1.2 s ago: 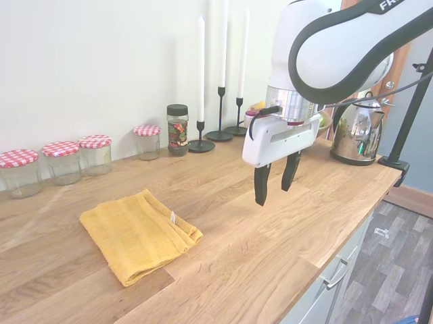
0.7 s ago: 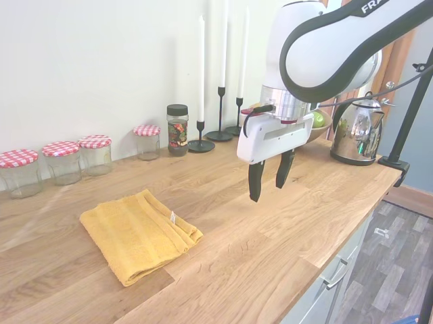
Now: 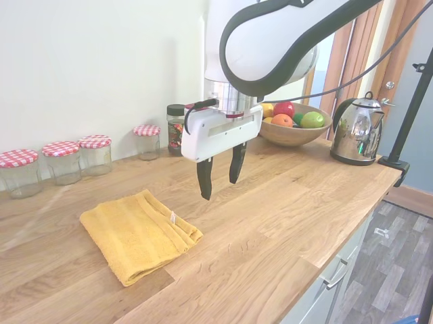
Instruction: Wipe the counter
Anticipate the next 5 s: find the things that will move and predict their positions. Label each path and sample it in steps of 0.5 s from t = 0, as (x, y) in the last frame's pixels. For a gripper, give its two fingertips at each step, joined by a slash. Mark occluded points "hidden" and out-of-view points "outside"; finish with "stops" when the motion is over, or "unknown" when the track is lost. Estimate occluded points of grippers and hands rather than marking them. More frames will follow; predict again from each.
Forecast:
yellow towel: (139, 234) (139, 234) (139, 234) (139, 234) (139, 234) (139, 233) (139, 231) (148, 223) (160, 213) (189, 195) (236, 173)
robot gripper: (206, 199)/(233, 183) (168, 226)/(199, 202) (143, 244)/(177, 216) (140, 250)/(175, 221) (137, 255)/(172, 227) (137, 255)/(165, 231) (140, 251)/(156, 233) (150, 240)/(163, 226) (163, 228)/(173, 217) (193, 208)/(203, 199) (241, 182)/(250, 176)

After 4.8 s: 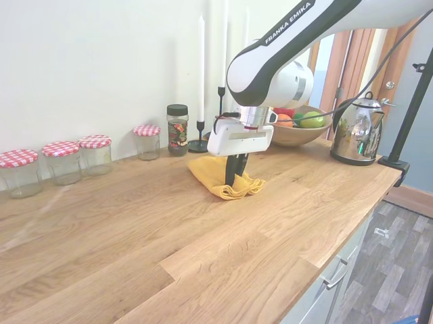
yellow towel: (223, 177) (256, 167) (246, 171) (237, 175) (224, 182) (198, 200) (171, 218) (151, 233) (152, 234) stops
robot gripper: (229, 187)/(237, 180) (260, 176)/(269, 170) (251, 179)/(259, 173) (242, 183)/(250, 176) (229, 191)/(237, 183) (202, 212)/(209, 201) (174, 233)/(182, 220) (152, 250)/(160, 235) (150, 251)/(163, 233) (144, 254)/(168, 230) (139, 255)/(172, 229)

